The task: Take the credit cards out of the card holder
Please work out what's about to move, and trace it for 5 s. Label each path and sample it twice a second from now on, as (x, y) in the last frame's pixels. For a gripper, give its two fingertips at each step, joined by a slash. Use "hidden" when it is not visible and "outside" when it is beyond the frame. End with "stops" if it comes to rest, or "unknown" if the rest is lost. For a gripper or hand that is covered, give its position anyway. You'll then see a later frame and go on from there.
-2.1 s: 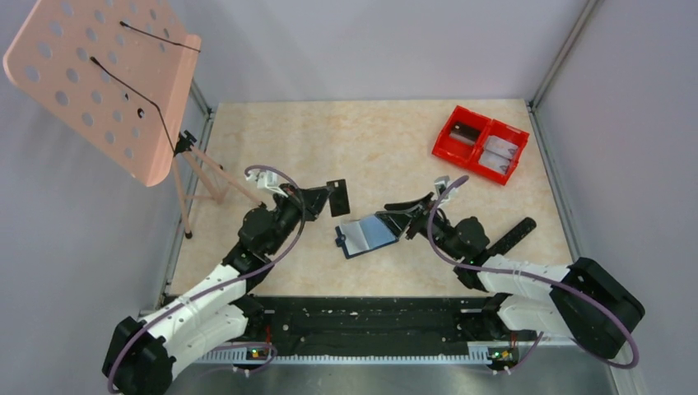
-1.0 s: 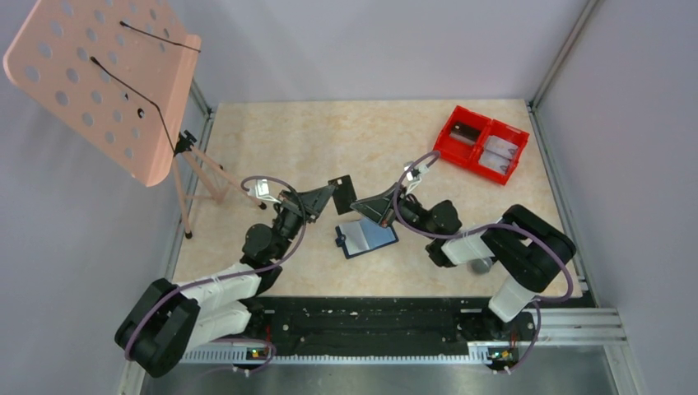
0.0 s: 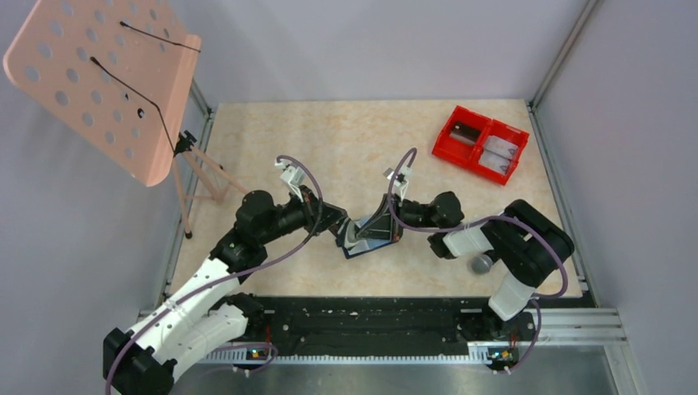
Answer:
black credit card: (347, 230) (341, 223) (335, 215) (331, 212) (337, 201) (378, 172) (423, 155) (420, 187) (420, 188) (417, 190) (409, 196)
robot's left gripper: (346, 212)/(346, 212) (336, 209)/(336, 209) (324, 197)/(324, 197) (319, 197)/(319, 197) (312, 200)/(318, 197) (298, 199)/(320, 195) (290, 198)/(319, 201) (275, 200)/(307, 203) (302, 208)/(326, 210) (329, 222)/(345, 220) (346, 220)/(356, 217)
robot's right gripper: (355, 234)/(354, 233) (359, 221)/(357, 212) (355, 215)/(354, 210) (344, 215)/(344, 215) (347, 207)/(347, 207) (394, 169)/(394, 169) (460, 127)/(460, 128) (457, 138)/(460, 139) (421, 169)/(430, 171) (420, 178)/(430, 179) (413, 204)/(421, 205)

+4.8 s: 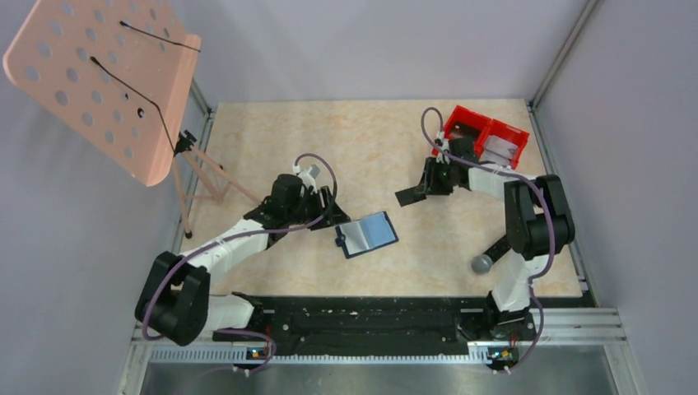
robot's left gripper: (338, 222)/(349, 219) (361, 206)/(370, 204) (377, 202)/(384, 200) (385, 199)/(391, 198) (389, 198)/(393, 197) (394, 201)/(394, 201) (394, 202)/(394, 202) (395, 206)/(395, 206) (389, 203)/(389, 203) stops
robot's right gripper: (416, 192)/(424, 193) (419, 200)/(430, 202) (444, 176)/(472, 184) (428, 175)/(445, 178) (416, 191)/(427, 195) (411, 188)/(421, 193) (409, 188)/(418, 192) (398, 197)/(403, 201) (409, 191)/(417, 194) (409, 190)/(418, 193) (403, 189)/(411, 193)

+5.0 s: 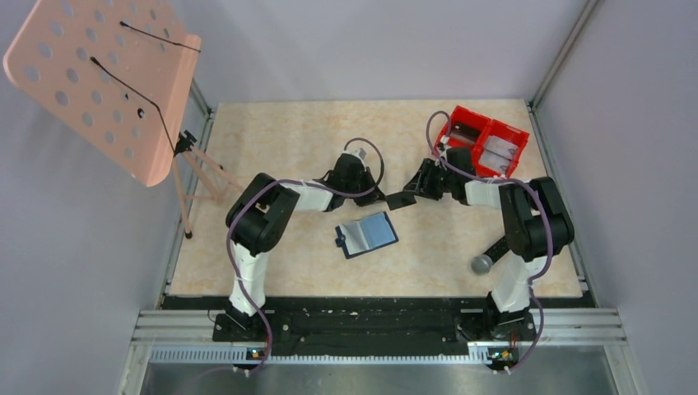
black credit card: (400, 200) (396, 201) (392, 202) (388, 203) (387, 204) (396, 187) (397, 159) (380, 164) (378, 168) (378, 171) (375, 174)
robot's left gripper: (386, 200)/(386, 200) (383, 204)/(383, 204) (382, 207)/(382, 207) (377, 210)/(377, 210) (377, 210)/(377, 210) (373, 210)/(374, 209) (358, 172)/(367, 165) (361, 169)/(370, 160) (364, 179)/(372, 169) stops
robot's right gripper: (403, 189)/(412, 193) (400, 187)/(407, 191) (396, 182)/(401, 187) (393, 186)/(396, 191) (389, 202)/(392, 207) (399, 197)/(399, 197) (403, 165)/(403, 165) (387, 168)/(387, 168) (383, 173)/(383, 173) stops

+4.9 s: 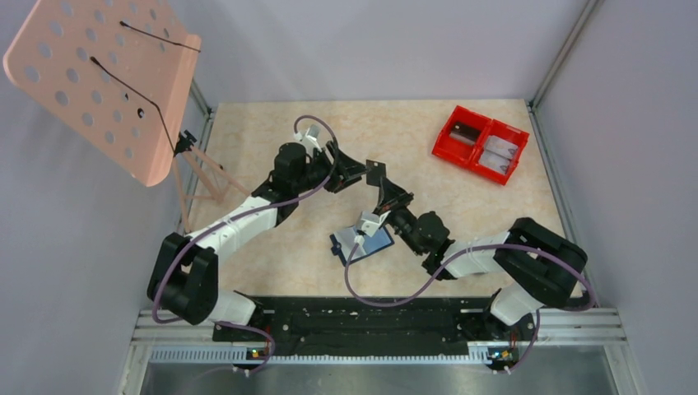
black credit card: (375, 173) (371, 174) (357, 175) (351, 161) (353, 167) (357, 179) (357, 179) (356, 172) (362, 165) (401, 141) (467, 117)
robot's left gripper: (361, 177)/(369, 168) (369, 175)/(369, 175) (352, 171)/(352, 171) (346, 162)/(346, 162) (348, 157)/(349, 156) (351, 170)/(354, 168) (351, 172)/(351, 172) (347, 161)/(347, 161) (344, 160)/(344, 160) (341, 172)/(350, 160) (304, 178)/(330, 172)
robot's right gripper: (381, 177)/(381, 177) (374, 189)/(378, 180) (369, 187)/(378, 175) (360, 167)/(368, 166) (357, 165)/(357, 165) (367, 186)/(367, 186) (371, 181)/(372, 181) (367, 173)/(367, 174) (364, 173)/(364, 173) (409, 142)/(409, 142) (474, 119)/(474, 119)

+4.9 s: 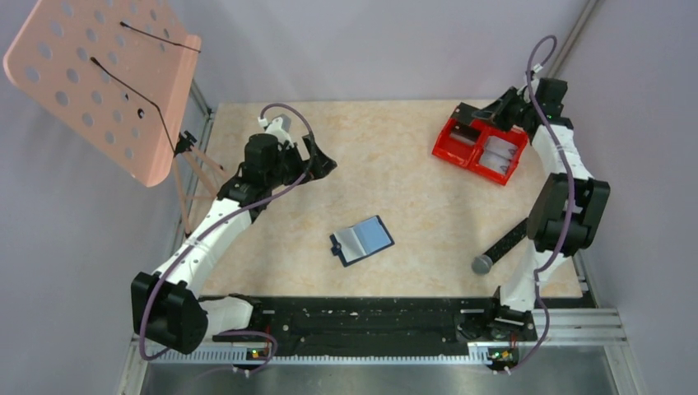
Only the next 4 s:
black credit card: (467, 115) (469, 126) (467, 128) (465, 129) (465, 129) (466, 130) hidden hidden (466, 130)
robot's left gripper: (309, 170)/(334, 163) (294, 186)/(322, 183) (291, 186)/(320, 182) (292, 186)/(320, 182) (292, 186)/(321, 182) (292, 185)/(320, 182) (294, 185)/(322, 183) (303, 180)/(328, 184) (306, 182)/(329, 188)
robot's right gripper: (471, 116)/(471, 116) (471, 130)/(471, 130) (472, 124)/(472, 124) (471, 124)/(473, 126) (476, 120)/(478, 123) (480, 112)/(481, 115) (445, 117)/(456, 123) (400, 177)/(426, 176) (423, 178)/(450, 178)

